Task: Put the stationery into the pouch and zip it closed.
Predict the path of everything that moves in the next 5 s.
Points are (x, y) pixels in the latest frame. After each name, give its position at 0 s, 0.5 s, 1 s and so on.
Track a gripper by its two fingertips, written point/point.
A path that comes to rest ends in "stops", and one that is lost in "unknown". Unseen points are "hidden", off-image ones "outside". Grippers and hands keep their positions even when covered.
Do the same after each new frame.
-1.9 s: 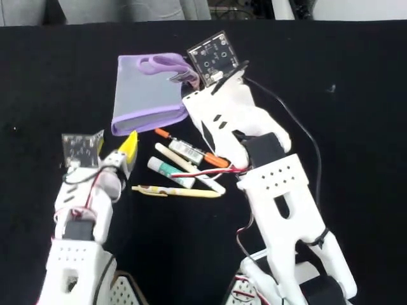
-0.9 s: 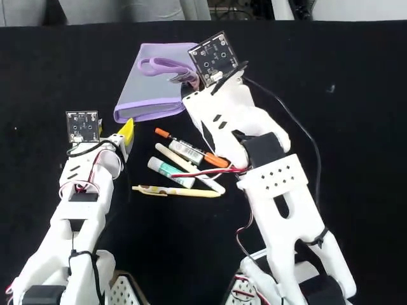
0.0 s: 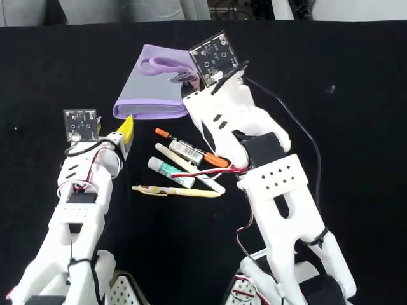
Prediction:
left gripper: (100, 121)/(132, 115) (100, 117)/(131, 111) (100, 118)/(131, 112) (102, 117)/(133, 112) (100, 113)/(132, 108) (99, 111)/(131, 104) (104, 113)/(135, 108) (102, 112)/(133, 107) (102, 109)/(133, 105) (106, 101)/(137, 96) (112, 90)/(141, 86)

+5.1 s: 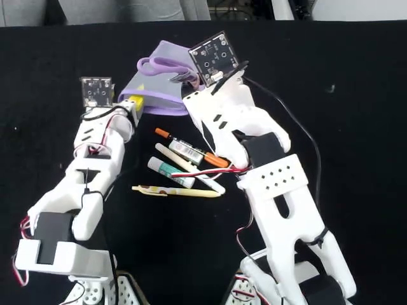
purple mesh zipper pouch: (160, 80) (160, 74) (157, 69) (139, 65) (114, 64) (76, 66) (43, 69) (35, 71) (40, 70) (45, 69) (84, 67)
yellow patterned pen: (176, 191) (176, 191) (176, 191) (176, 191) (176, 191) (176, 191) (176, 191) hidden hidden (185, 173) hidden
green and white glue stick: (171, 173) (171, 173) (171, 173) (171, 173) (171, 173) (171, 173) hidden hidden hidden (179, 176) (203, 158)
left gripper: (113, 88)/(142, 85) (117, 84)/(134, 82) (118, 80)/(125, 78) (103, 74)/(109, 71) (80, 73)/(85, 70) (45, 80)/(49, 77) (9, 89)/(13, 85) (3, 91)/(7, 87) (6, 90)/(11, 86) (10, 89)/(15, 85) (49, 81)/(54, 78)
right gripper: (190, 85)/(198, 81) (189, 84)/(204, 77) (188, 85)/(213, 75) (186, 97)/(226, 80) (178, 123)/(220, 100) (159, 170)/(184, 144) (156, 194)/(172, 170) (162, 196)/(169, 179) (166, 181)/(172, 169) (170, 166)/(175, 159) (184, 125)/(190, 119)

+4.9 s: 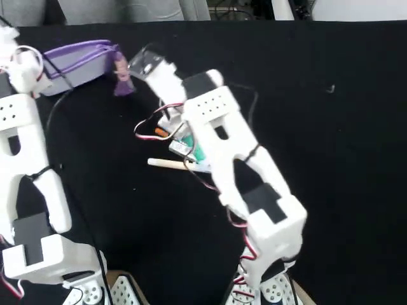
purple mesh zipper pouch: (78, 67) (111, 71) (118, 72) (118, 72) (118, 72) (120, 73) (121, 74) (118, 74) (112, 72) stops
yellow patterned pen: hidden (205, 114) (203, 56) (178, 43) (158, 36) (144, 38) (134, 53) (130, 65) hidden hidden hidden
green and white glue stick: (195, 149) (237, 198) (252, 248) stops
left gripper: (43, 81)/(48, 78) (74, 82)/(78, 79) (82, 83)/(86, 80) (82, 83)/(86, 80) (82, 83)/(86, 80) (83, 84)/(87, 81) (83, 85)/(88, 82) (81, 85)/(85, 82) (75, 84)/(79, 81) stops
right gripper: (182, 132)/(189, 126) (188, 97)/(196, 91) (191, 34)/(205, 30) (164, 19)/(179, 15) (145, 13)/(161, 8) (133, 21)/(148, 16) (124, 37)/(152, 25) (126, 51)/(169, 28) (140, 64)/(189, 21) (170, 123)/(205, 79) (203, 195)/(220, 153)

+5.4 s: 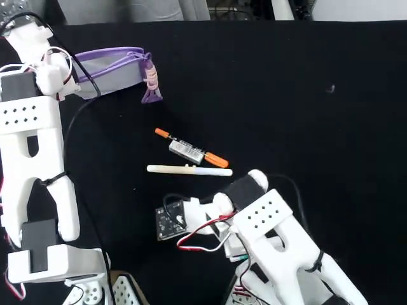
purple mesh zipper pouch: (111, 72) (103, 69) (103, 69) (103, 69) (103, 69) (103, 69) (107, 70) (109, 71) (114, 71) (119, 72) (119, 72)
green and white glue stick: (253, 249) hidden hidden hidden (253, 247) hidden (304, 247) (323, 253) hidden (318, 243) (318, 228)
left gripper: (73, 84)/(78, 81) (67, 83)/(71, 80) (67, 83)/(71, 80) (67, 83)/(71, 80) (66, 83)/(71, 80) (67, 83)/(72, 80) (71, 83)/(76, 80) (72, 84)/(77, 81) (78, 84)/(83, 81) (83, 84)/(87, 81) (83, 84)/(87, 81)
right gripper: (229, 252)/(231, 213) (234, 255)/(235, 221) (240, 259)/(237, 232) (248, 257)/(243, 236) (251, 256)/(245, 238) (253, 244)/(249, 226) (276, 239)/(284, 222) (305, 255)/(314, 240) (315, 263)/(325, 248) (315, 250)/(322, 234) (315, 236)/(322, 220)

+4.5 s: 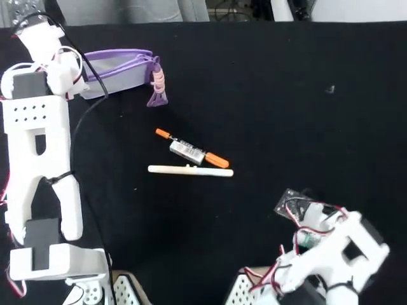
purple mesh zipper pouch: (119, 72) (119, 72) (120, 72) (128, 70) (135, 69) (140, 69) stops
green and white glue stick: (318, 243) (318, 228) (311, 203) (277, 140) (243, 78) (198, 39) (155, 42) (149, 55) (144, 53) (131, 72) (131, 72)
left gripper: (83, 84)/(87, 81) (83, 84)/(87, 81) (85, 85)/(89, 81) (93, 85)/(98, 81) (102, 85)/(106, 81) (105, 85)/(109, 82) stops
right gripper: (315, 250)/(322, 234) (315, 236)/(322, 220) (308, 212)/(317, 196) (272, 146)/(284, 134) (236, 79)/(252, 72) (184, 38)/(209, 36) (141, 32)/(165, 35) (136, 46)/(158, 49) (132, 46)/(153, 48) (135, 47)/(168, 31) (166, 48)/(203, 38)

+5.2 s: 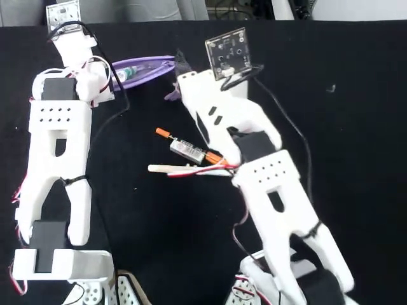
purple mesh zipper pouch: (140, 72) (134, 77) (134, 77) (123, 75) (116, 74) stops
green and white glue stick: (130, 72) (126, 78) (126, 78) (120, 75) (117, 73) stops
orange and black marker: (192, 148) (192, 148) (192, 148) (192, 148) (192, 148) (193, 147) (193, 146) (193, 147) (193, 147) (197, 142) (203, 113)
pastel cream and blue pen: (189, 170) (189, 170) (189, 170) (189, 170) (189, 170) (189, 170) (189, 170) (189, 170) (189, 179) stops
left gripper: (106, 87)/(111, 84) (101, 91)/(106, 88) (100, 91)/(105, 88) (89, 89)/(93, 86) (81, 88)/(86, 85) stops
right gripper: (178, 49)/(218, 41) (190, 104)/(226, 89) (177, 148)/(205, 129) (181, 150)/(203, 131) (187, 152)/(202, 134) (191, 152)/(202, 138) (192, 151)/(200, 141) (192, 152)/(198, 143) (191, 151)/(197, 144) (194, 144)/(200, 138) (198, 114)/(204, 109)

